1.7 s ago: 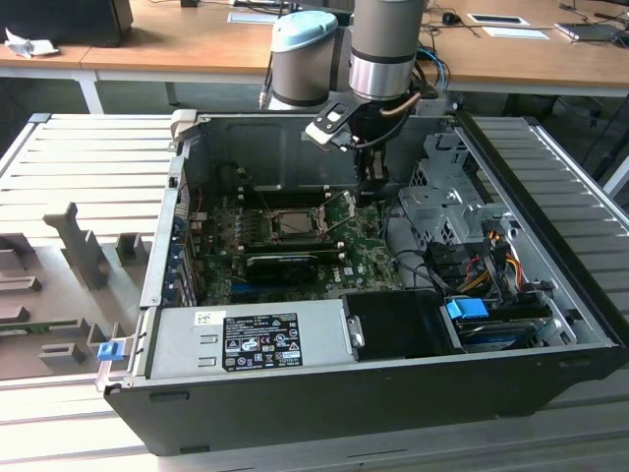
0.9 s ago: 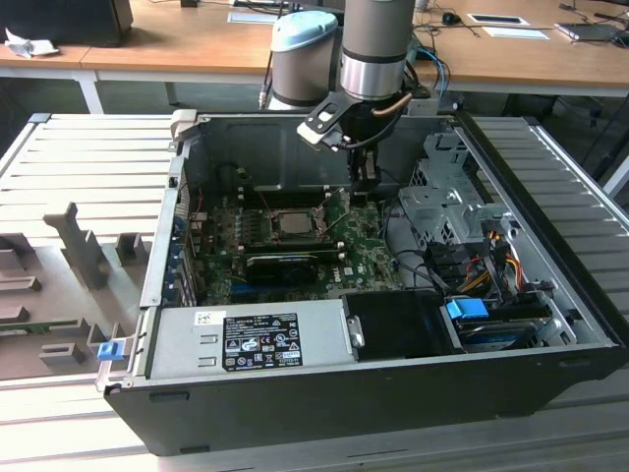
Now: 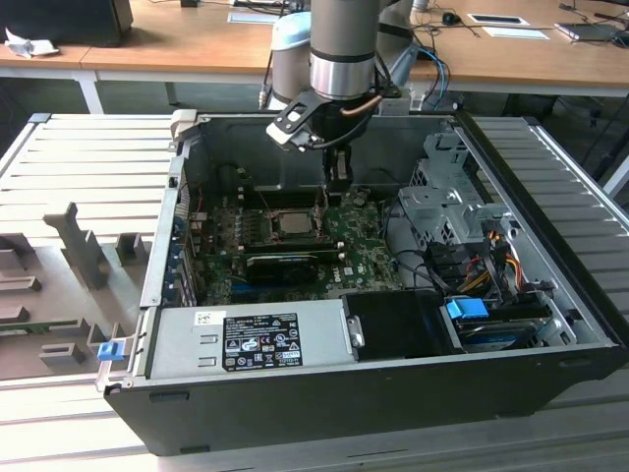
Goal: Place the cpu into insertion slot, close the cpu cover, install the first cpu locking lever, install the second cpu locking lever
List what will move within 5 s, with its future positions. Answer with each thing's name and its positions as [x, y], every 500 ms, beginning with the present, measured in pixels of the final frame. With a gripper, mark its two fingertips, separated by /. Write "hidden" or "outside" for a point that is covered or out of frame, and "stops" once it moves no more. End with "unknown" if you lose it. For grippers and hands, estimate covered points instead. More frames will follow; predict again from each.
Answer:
metal CPU socket cover: [319, 208] [307, 214] [299, 218] [297, 221] stops
gripper: [337, 210]/[337, 210] [311, 219]/[311, 219] [301, 220]/[301, 220] [298, 221]/[297, 220] [296, 220]/[296, 220] [296, 219]/[296, 218] [296, 218]/[296, 218] [296, 216]/[296, 215] [296, 212]/[296, 212] stops

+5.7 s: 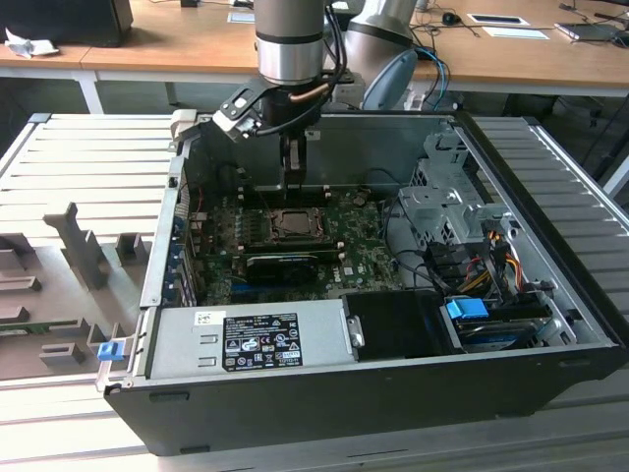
gripper: [297, 206]/[297, 205] [297, 202]/[297, 202] [297, 199]/[297, 199] [298, 199]/[298, 198] [299, 198]/[299, 198] [300, 198]/[300, 197] stops

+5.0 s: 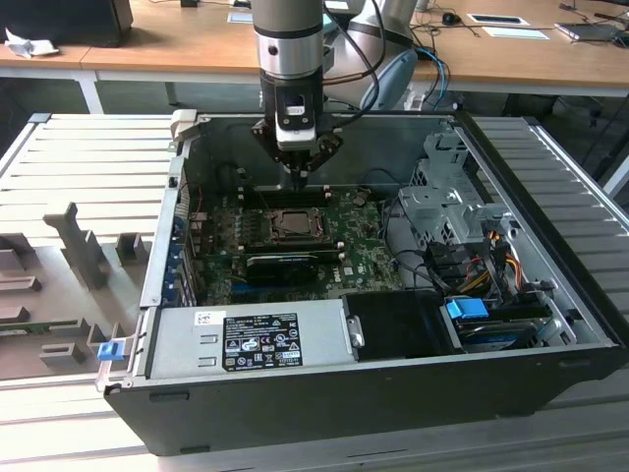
gripper: [302, 193]/[301, 193] [301, 193]/[301, 193] [295, 192]/[294, 192] [290, 192]/[290, 192] [290, 193]/[289, 193] [289, 194]/[289, 194] [282, 195]/[282, 195] [269, 198]/[269, 198] [258, 200]/[258, 200] [253, 198]/[253, 198] [247, 198]/[246, 198]

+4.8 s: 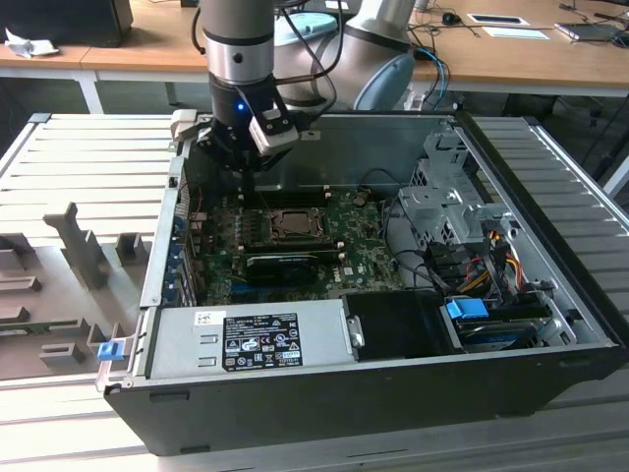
thin metal locking lever: [261, 198] [261, 198] [261, 198] [262, 197] [267, 196] [275, 195] [291, 201] stops
gripper: [249, 198]/[248, 198] [246, 198]/[245, 198] [246, 195]/[245, 195] [248, 193]/[247, 193] [260, 193]/[260, 193] [274, 193]/[274, 193] [287, 194]/[287, 194] [288, 195]/[288, 195] [289, 198]/[289, 198] [292, 201]/[292, 201] [294, 201]/[294, 201]

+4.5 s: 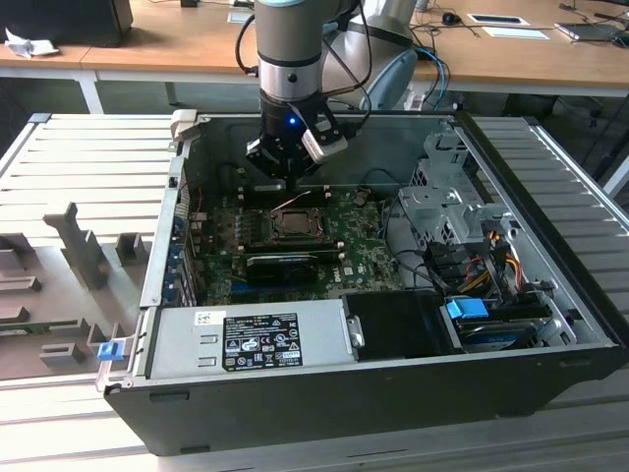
gripper: [292, 201]/[292, 201] [294, 201]/[294, 201] [295, 203]/[295, 203] [297, 204]/[297, 204] [301, 205]/[301, 205] [305, 208]/[304, 208] [305, 209]/[305, 209] stops

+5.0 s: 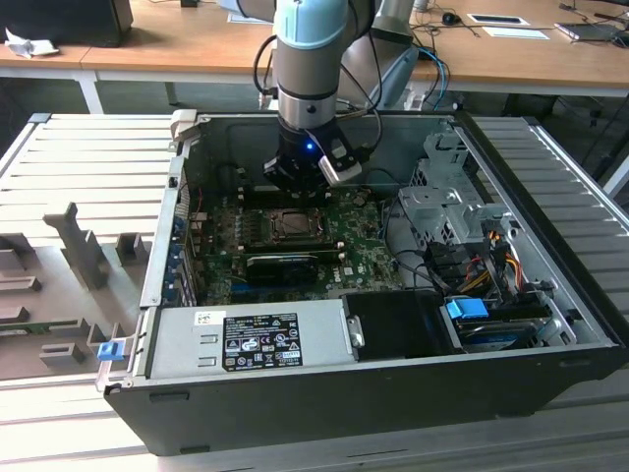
gripper: [306, 213]/[306, 213] [306, 213]/[306, 213] [306, 207]/[306, 207] [307, 206]/[306, 206] [307, 207]/[306, 207] [307, 207]/[307, 207] [307, 207]/[307, 208] [307, 208]/[307, 208] [308, 207]/[307, 207] [308, 195]/[308, 195] [309, 197]/[308, 197]

